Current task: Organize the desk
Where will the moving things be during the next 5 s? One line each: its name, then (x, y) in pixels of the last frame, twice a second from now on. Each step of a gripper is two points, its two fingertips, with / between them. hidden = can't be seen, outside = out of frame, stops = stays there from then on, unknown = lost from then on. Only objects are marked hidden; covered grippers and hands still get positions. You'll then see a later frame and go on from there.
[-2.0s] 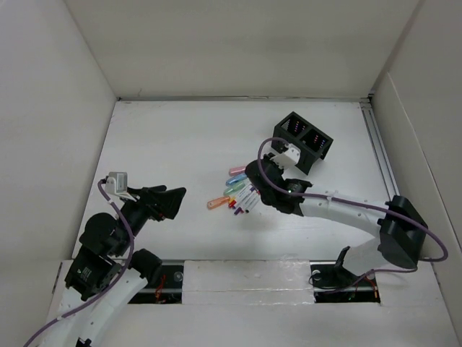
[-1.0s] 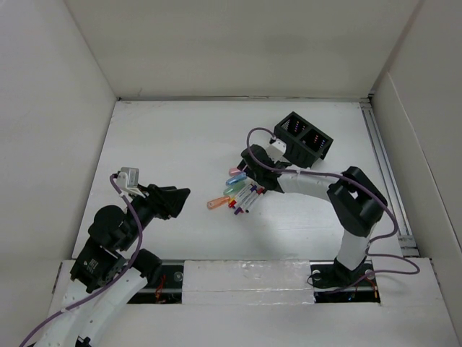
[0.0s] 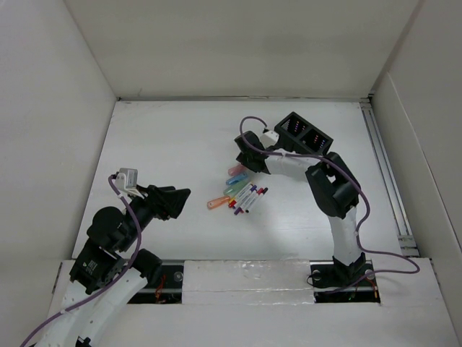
pink highlighter: (239, 169) (238, 168) (238, 168) (236, 168) (233, 165) (232, 162) (227, 153) (265, 124) hidden hidden hidden
right gripper: (244, 170)/(238, 159) (241, 168)/(232, 159) (242, 170)/(235, 162) (238, 171)/(230, 163) (236, 166)/(229, 161) (236, 162)/(229, 158) (232, 153)/(225, 149) (270, 126)/(263, 120) (290, 124)/(283, 119) (287, 126)/(279, 119) (279, 134)/(268, 124)

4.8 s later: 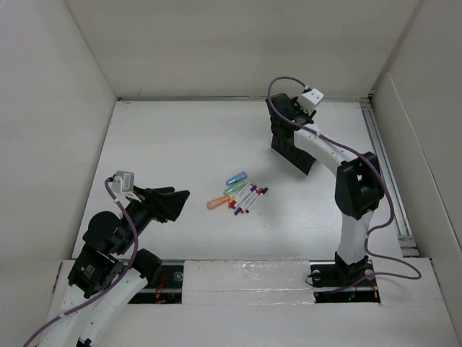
blue highlighter: (236, 179) (236, 179) (236, 179) (236, 179) (235, 178) (233, 177) (230, 177) (228, 176) (227, 176) (266, 138) (292, 113)
right gripper: (284, 129)/(273, 119) (269, 143)/(259, 133) (237, 185)/(231, 175) (239, 183)/(231, 173) (238, 181)/(228, 171) (237, 179)/(224, 168) (235, 178)/(223, 170) (233, 178)/(222, 171) (231, 177)/(221, 173) (270, 141)/(262, 136) (295, 119)/(288, 113)

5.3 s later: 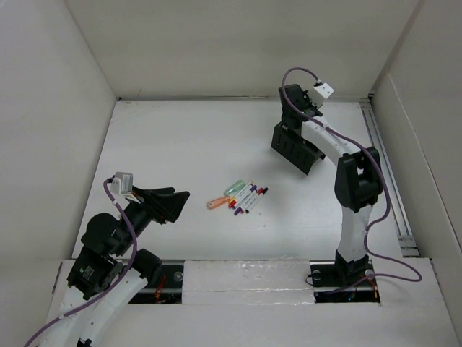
right gripper: (292, 123)/(284, 117) (290, 126)/(280, 119) (283, 139)/(274, 129) (240, 186)/(231, 174) (234, 195)/(225, 185) (234, 195)/(225, 186) (233, 192)/(223, 185) (231, 189)/(222, 183) (231, 186)/(222, 181) (251, 162)/(243, 157) (272, 138)/(264, 132)

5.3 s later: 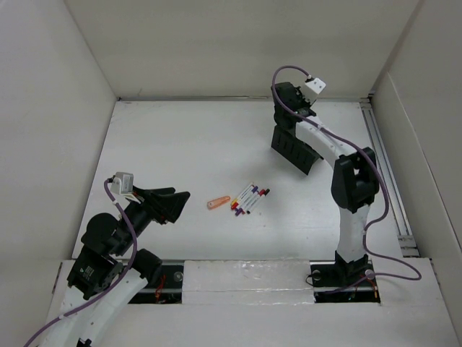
orange highlighter: (218, 202) (218, 202) (218, 202) (218, 202) hidden (214, 201) hidden hidden (240, 159) (266, 133) hidden
right gripper: (286, 122)/(278, 116) (280, 130)/(270, 122) (270, 145)/(261, 134) (220, 201)/(216, 187) (206, 211)/(206, 196) (208, 207)/(200, 197) (207, 203)/(200, 196) (203, 204)/(197, 196) (230, 175)/(223, 169) (270, 135)/(263, 129) (288, 123)/(280, 116)

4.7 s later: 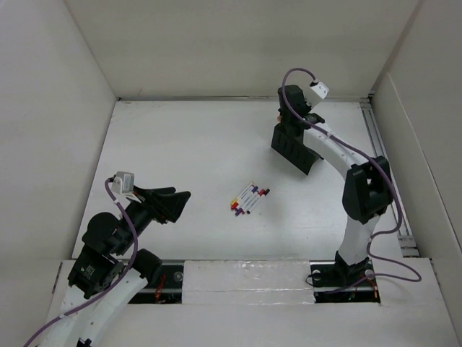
orange highlighter: (282, 116) hidden hidden (291, 131) stops
black-capped marker: (258, 201) (258, 201) (258, 201) (258, 201) (258, 201) (259, 201) (259, 201) (260, 202) (262, 204) (263, 209) (264, 209)
right gripper: (286, 119)/(279, 112) (289, 126)/(280, 119) (281, 148)/(273, 138) (259, 191)/(250, 180) (250, 205)/(241, 194) (255, 203)/(245, 192) (256, 203)/(245, 192) (258, 205)/(247, 194) (258, 206)/(247, 195) (260, 208)/(249, 198) (257, 209)/(244, 200)

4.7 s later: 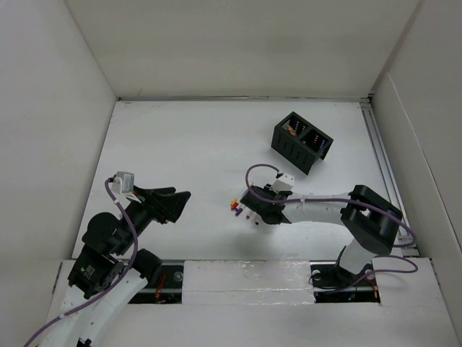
black-capped marker: (263, 209) (264, 210) (273, 196) (275, 194) (274, 190) (270, 186) stops
right gripper: (257, 209)/(245, 200) (257, 209)/(243, 200) (282, 193)/(277, 186) (284, 193)/(278, 187) (280, 193)/(273, 187) (274, 188)/(267, 183) (270, 190)/(262, 184) (271, 184)/(263, 178) (272, 178)/(265, 173) (272, 182)/(265, 177) (273, 185)/(266, 179)

